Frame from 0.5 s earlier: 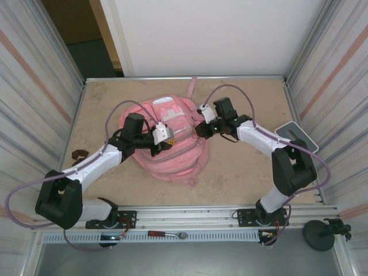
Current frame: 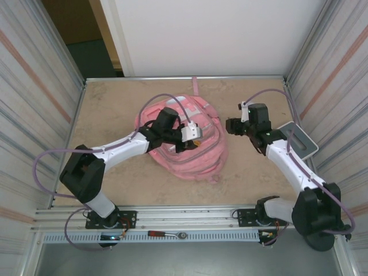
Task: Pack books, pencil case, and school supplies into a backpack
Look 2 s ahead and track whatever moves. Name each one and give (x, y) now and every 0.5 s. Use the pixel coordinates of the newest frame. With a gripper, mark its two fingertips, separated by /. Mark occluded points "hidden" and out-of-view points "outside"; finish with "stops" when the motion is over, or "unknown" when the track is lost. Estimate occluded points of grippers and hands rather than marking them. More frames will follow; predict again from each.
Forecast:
robot's left gripper: (200, 139)/(200, 143) (152, 111)/(167, 123) (105, 131)/(126, 132) (112, 130)/(132, 130) (112, 129)/(131, 130)
robot's right gripper: (229, 121)/(242, 120) (240, 124)/(262, 125) (248, 134)/(268, 137) (248, 124)/(268, 127) (249, 126)/(269, 129)

